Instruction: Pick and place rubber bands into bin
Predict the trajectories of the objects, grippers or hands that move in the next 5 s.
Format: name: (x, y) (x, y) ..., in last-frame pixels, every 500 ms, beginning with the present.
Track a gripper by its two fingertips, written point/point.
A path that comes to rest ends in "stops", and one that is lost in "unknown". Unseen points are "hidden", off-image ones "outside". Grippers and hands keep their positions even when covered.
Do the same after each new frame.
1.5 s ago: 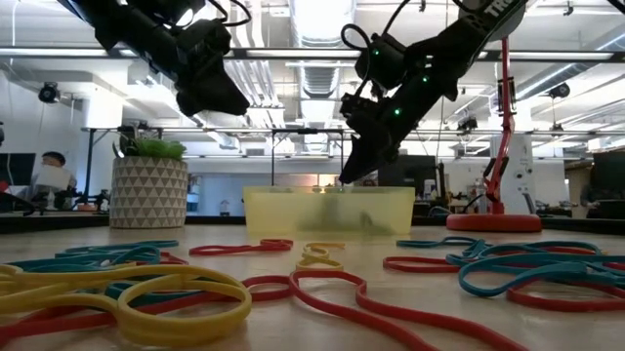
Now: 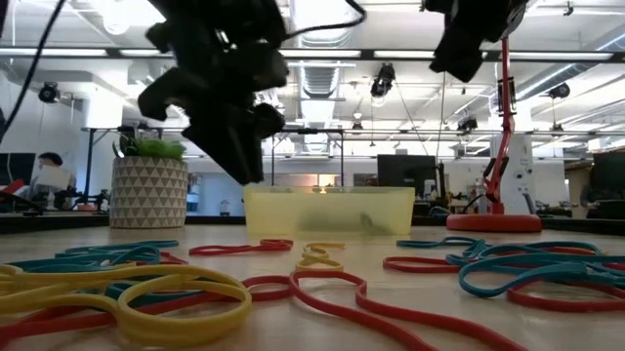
robot's left gripper: (255, 182)/(245, 182) (264, 208)/(253, 209) (268, 222)/(256, 224) (276, 222)/(263, 224) (274, 227)/(261, 230) (266, 237)/(253, 240) (259, 261)/(246, 263) (252, 260)/(239, 260) (237, 265)/(237, 265) (297, 185)/(297, 185) (302, 193)/(302, 193)
robot's right gripper: (435, 59)/(432, 69) (459, 46)/(455, 57) (460, 45)/(457, 54) (456, 47)/(454, 55) stops

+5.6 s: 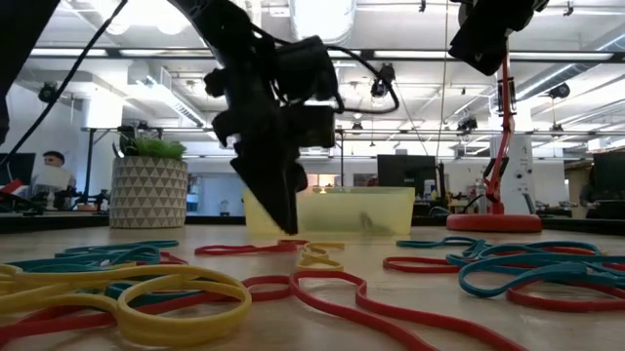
red rubber band: (252, 247) (254, 248) (256, 248) (257, 247) (268, 245) (268, 242) (299, 219) (334, 176) (353, 147) (322, 176) (321, 193)
robot's left gripper: (285, 233)/(279, 226) (282, 247)/(274, 238) (278, 256)/(269, 251) (262, 269)/(250, 267) (248, 278)/(248, 278) (290, 224)/(290, 224) (317, 180)/(317, 180) (342, 106)/(342, 106) (334, 99)/(334, 99) (316, 145)/(316, 145) (312, 166)/(313, 165)

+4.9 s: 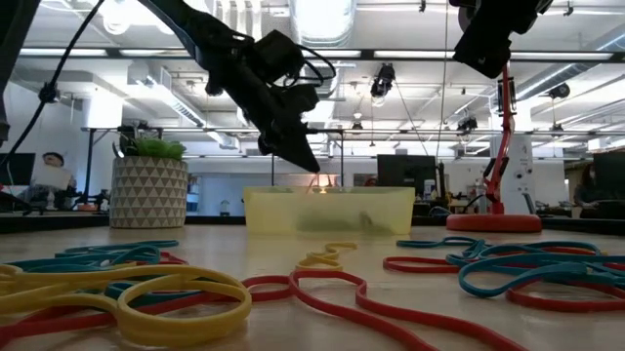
teal rubber band: (444, 243) (444, 243) (444, 243) (444, 243) (444, 243) (444, 243) (444, 243) (430, 222) (383, 121) (371, 145) (367, 180)
robot's left gripper: (312, 166)/(313, 165) (306, 151)/(308, 145) (299, 66)/(298, 55) (273, 52)/(271, 37) (268, 45)/(267, 29) (268, 47)/(266, 32) (269, 45)/(268, 29) (269, 45)/(268, 29) (270, 44)/(268, 29) (277, 30)/(276, 13) (278, 27)/(277, 10)
robot's right gripper: (457, 54)/(455, 60) (466, 79)/(464, 85) (462, 166)/(455, 173) (459, 224)/(447, 229) (462, 256)/(455, 258) (472, 261)/(468, 258) (472, 258)/(472, 258) (428, 206)/(428, 206) (381, 112)/(381, 112) (362, 126)/(363, 126) (357, 166)/(358, 166)

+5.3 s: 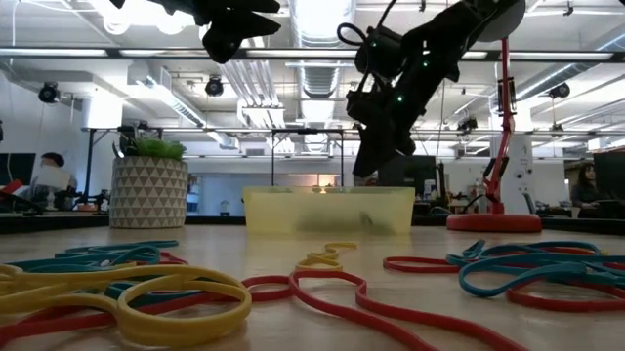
robot's left gripper: (278, 27)/(277, 11) (268, 54)/(267, 39) (273, 81)/(273, 69) (278, 82)/(277, 70) stops
robot's right gripper: (355, 176)/(359, 177) (387, 129)/(388, 136) (487, 110)/(482, 121) (538, 158)/(520, 171) (499, 219)/(486, 226) (494, 252)/(481, 255) (488, 252)/(479, 253) (481, 251)/(474, 251) (473, 243)/(456, 241) (480, 247)/(459, 244) (475, 243)/(455, 241)

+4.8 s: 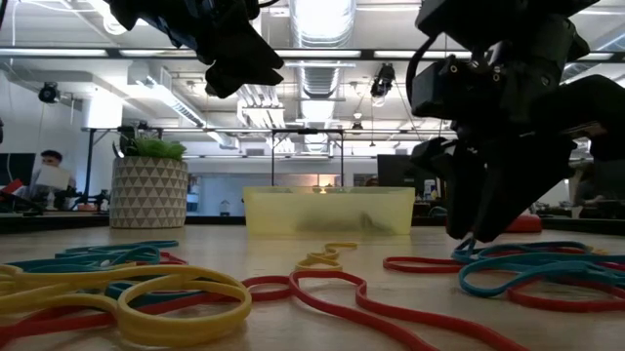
teal rubber band: (515, 252) (514, 251) (514, 251) (508, 246) (468, 211) (384, 133) (348, 67) (346, 29) (344, 60) (338, 125) hidden
teal rubber band: (539, 273) (539, 273) (539, 273) (539, 273) (519, 265) (420, 229) (343, 176) (327, 154) (355, 243) stops
robot's left gripper: (279, 80)/(279, 66) (279, 80)/(279, 66) (279, 80)/(279, 67) (279, 80)/(279, 66) (283, 75)/(283, 61) (283, 74)/(283, 60) (285, 70)/(286, 55) stops
robot's right gripper: (476, 244)/(455, 242) (472, 242)/(456, 241) (466, 263)/(451, 261) (473, 258)/(473, 258) (440, 160)/(440, 160) (377, 54)/(377, 54) outside outside outside (356, 87)/(356, 87) (354, 128)/(354, 128)

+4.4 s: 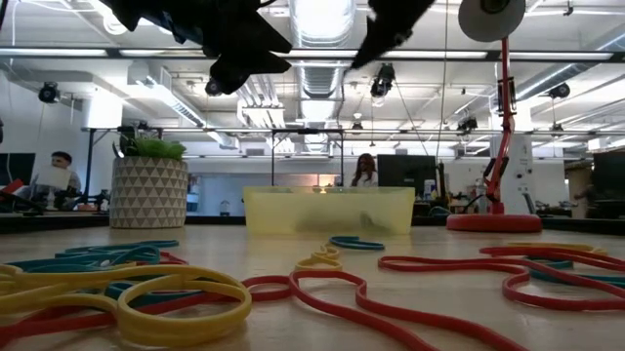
teal rubber band: (121, 248) (121, 248) (121, 248) (121, 248) (121, 248) (121, 248) (121, 248) (119, 248) (116, 248) (113, 249) (160, 228)
robot's left gripper: (287, 66)/(288, 51) (287, 67)/(287, 51) (285, 71)/(286, 56) (286, 70)/(286, 55) (211, 138)/(205, 125) (171, 192)/(157, 188) (182, 237)/(166, 237) (159, 261)/(141, 264) (148, 282)/(137, 284) (151, 272)/(151, 272) (207, 180)/(207, 180)
robot's right gripper: (353, 70)/(353, 70) (353, 121)/(353, 121) (354, 137)/(355, 138) (348, 128)/(352, 132) (355, 107)/(352, 119) (388, 101)/(382, 116) (439, 104)/(428, 126) (449, 94)/(440, 114) (453, 85)/(444, 105) stops

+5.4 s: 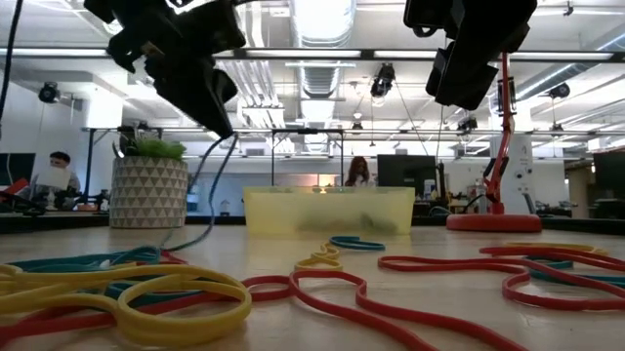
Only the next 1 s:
teal rubber band: (200, 198) (238, 163) (277, 128)
robot's left gripper: (229, 133)/(229, 133) (253, 106)/(253, 106) (288, 71)/(288, 71)

